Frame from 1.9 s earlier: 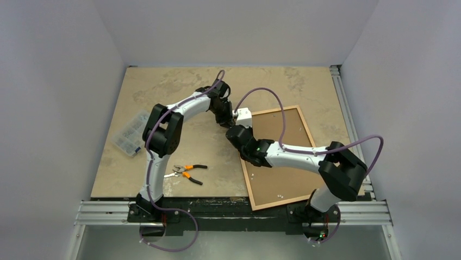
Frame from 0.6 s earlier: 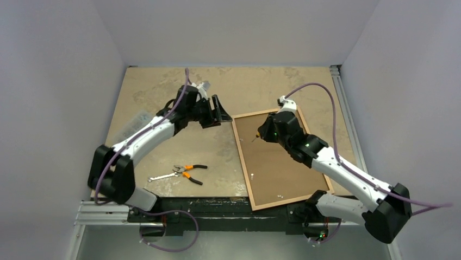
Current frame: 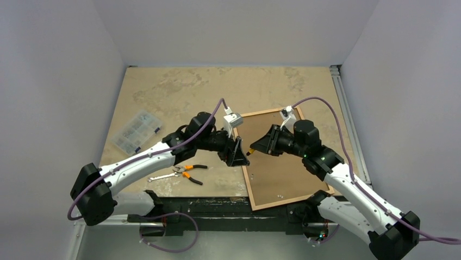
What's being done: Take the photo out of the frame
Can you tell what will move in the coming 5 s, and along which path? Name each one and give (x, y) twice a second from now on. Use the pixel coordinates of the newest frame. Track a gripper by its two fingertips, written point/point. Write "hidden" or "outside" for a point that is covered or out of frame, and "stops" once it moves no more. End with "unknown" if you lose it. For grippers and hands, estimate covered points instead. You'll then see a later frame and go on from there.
orange-handled screwdriver: (254, 149) (249, 152) (248, 154) (247, 157) (251, 150) (256, 146) (252, 144) (248, 143) (247, 142) hidden hidden
robot's left gripper: (242, 153)/(249, 162) (245, 163)/(245, 163) (238, 171)/(238, 171) (239, 173)/(239, 173) (219, 135)/(230, 138) (231, 143)/(240, 137) (233, 135)/(237, 133) (235, 134)/(236, 133) (235, 133)/(236, 133) (235, 133)/(235, 133) (230, 131)/(233, 130)
robot's right gripper: (252, 146)/(253, 146) (248, 149)/(250, 149) (244, 162)/(246, 157) (244, 161)/(244, 161) (259, 144)/(261, 144) (255, 146)/(257, 146) (248, 144)/(250, 144) (245, 143)/(247, 143) (243, 141)/(245, 141) (239, 140)/(241, 139) (241, 135)/(243, 135)

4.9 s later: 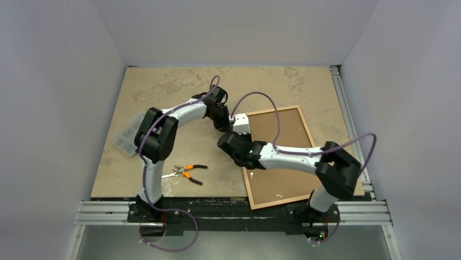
wooden picture frame: (279, 154) (279, 154) (279, 154) (279, 154) (279, 154) (279, 154) (279, 154) (279, 149) (279, 142) stops
brown backing board: (279, 154) (279, 154) (279, 154) (279, 154) (279, 154) (279, 154) (279, 154) (279, 149) (279, 142) stops
orange-handled screwdriver: hidden (225, 144) (182, 154) (177, 154) stops
robot's left gripper: (233, 132)/(234, 132) (198, 89)/(211, 86) (194, 94)/(208, 95) (196, 96)/(210, 96) (198, 97)/(212, 98) (213, 111)/(224, 107) (219, 119)/(226, 111) (230, 134)/(237, 123) (243, 140)/(250, 131) (244, 142)/(249, 136) (245, 140)/(248, 138)
robot's right gripper: (242, 139)/(244, 139) (224, 144)/(226, 144) (179, 155)/(181, 155) (173, 160)/(183, 159) (213, 160)/(228, 158) (245, 180)/(253, 179) (246, 183)/(249, 182) (250, 164)/(250, 164) (252, 162)/(252, 162) (248, 164)/(248, 164) (234, 159)/(250, 156)

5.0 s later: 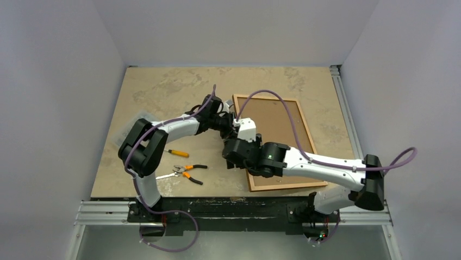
wooden picture frame: (277, 141) (273, 140) (269, 139) (266, 138) (267, 135) (267, 128) (264, 114) (281, 102) (293, 111) (300, 129) (304, 137)
mountain landscape photo: hidden hidden hidden hidden hidden hidden hidden (285, 99) (292, 111) (300, 129) (304, 137)
brown backing board: (277, 141) (273, 140) (269, 139) (266, 138) (267, 135) (267, 128) (265, 114) hidden hidden hidden hidden
clear glass pane: hidden hidden hidden hidden hidden hidden hidden (285, 99) (292, 111) (300, 129) (304, 137)
robot's left gripper: (245, 140)/(247, 138) (241, 138)/(244, 136) (238, 135)/(240, 134) (236, 135)/(239, 133) (231, 132)/(239, 126) (187, 95)/(197, 85) (174, 105)/(185, 95) (179, 107)/(188, 97) (181, 108)/(190, 97) (185, 109)/(193, 99) (187, 110)/(196, 100)
robot's right gripper: (231, 158)/(248, 154) (234, 164)/(251, 157) (237, 161)/(252, 157) (244, 158)/(252, 156) (249, 154)/(251, 153) (249, 145)/(252, 144) (253, 123)/(257, 121) (278, 101)/(282, 102) (301, 107)/(303, 109) (308, 151)/(309, 154) (312, 159)/(313, 162)

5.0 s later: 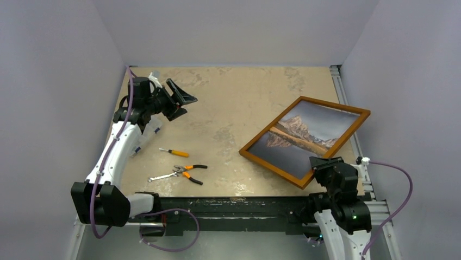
wooden picture frame: (304, 137) (301, 140) (296, 145) (296, 145) (296, 145) (296, 145) (296, 145) (296, 145) (295, 145) (295, 144) (297, 142)
mountain landscape photo: (304, 137) (301, 140) (296, 145) stops
clear glass pane: (304, 137) (301, 140) (296, 145) stops
robot's left gripper: (187, 110)/(196, 100) (188, 110)/(196, 100) (188, 110)/(196, 100) (209, 120)/(219, 114) (228, 167)/(243, 160) (245, 181)/(259, 171) (252, 176)/(264, 165) (253, 175)/(262, 166) (259, 171)/(262, 169) (258, 171)/(261, 168) (262, 167)/(265, 164)
robot's right gripper: (312, 159)/(313, 162) (310, 158)/(312, 161) (305, 161)/(318, 179) (304, 156)/(321, 172) (310, 152)/(327, 167) (312, 156)/(330, 170) (312, 160)/(330, 174) (315, 160)/(334, 175) (318, 162)/(337, 177) (322, 160)/(340, 176) (324, 159)/(343, 174)

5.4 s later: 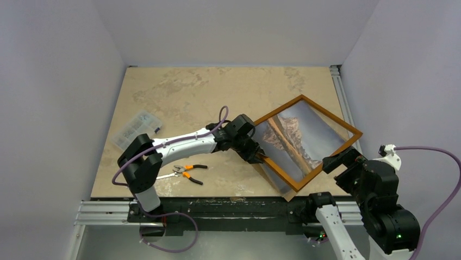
wooden picture frame: (300, 139) (298, 141) (297, 143) (296, 145) (296, 145) (296, 145) (296, 145) (296, 145) (293, 139) (287, 127) (277, 121)
clear glass pane: (297, 142) (297, 143) (296, 144) (296, 145) (296, 145) (296, 145) (296, 145) (295, 146) (293, 149) stops
robot's left gripper: (264, 160)/(267, 157) (264, 154)/(266, 152) (267, 150)/(267, 150) (242, 159)/(258, 154) (206, 126)/(221, 123) (204, 126)/(217, 121) (205, 124)/(216, 119) (206, 125)/(215, 119) (206, 125)/(216, 120) (206, 129)/(215, 122) (198, 134)/(205, 121)
robot's right gripper: (325, 158)/(344, 174) (323, 159)/(343, 174) (309, 160)/(329, 170) (302, 163)/(322, 169) (275, 163)/(293, 164) (243, 161)/(254, 155) (241, 161)/(251, 154) (246, 158)/(249, 156) (245, 151)/(247, 149) (242, 138)/(244, 136) (229, 135)/(230, 132)

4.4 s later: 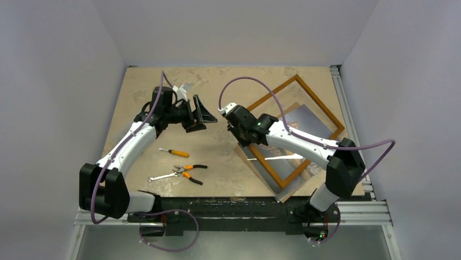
wooden picture frame: (289, 129) (279, 122) (269, 116) (262, 115) (255, 115) (250, 115) (244, 115) (232, 116) (216, 108) (209, 108) (210, 113)
robot's left gripper: (207, 127)/(216, 120) (196, 135)/(204, 122) (209, 135)/(213, 122) (221, 123)/(222, 121) (206, 120)/(207, 117) (205, 119)/(206, 116) (199, 126)/(203, 117) (158, 120)/(169, 106) (168, 116)/(181, 106) stops
robot's right gripper: (243, 140)/(246, 138) (229, 134)/(231, 132) (227, 136)/(229, 134) (224, 134)/(232, 125) (271, 133)/(289, 140) (269, 135)/(274, 146) (266, 132)/(266, 134) (255, 127)/(256, 129) (231, 117)/(232, 119) (223, 119)/(224, 121) (226, 133)/(235, 140)

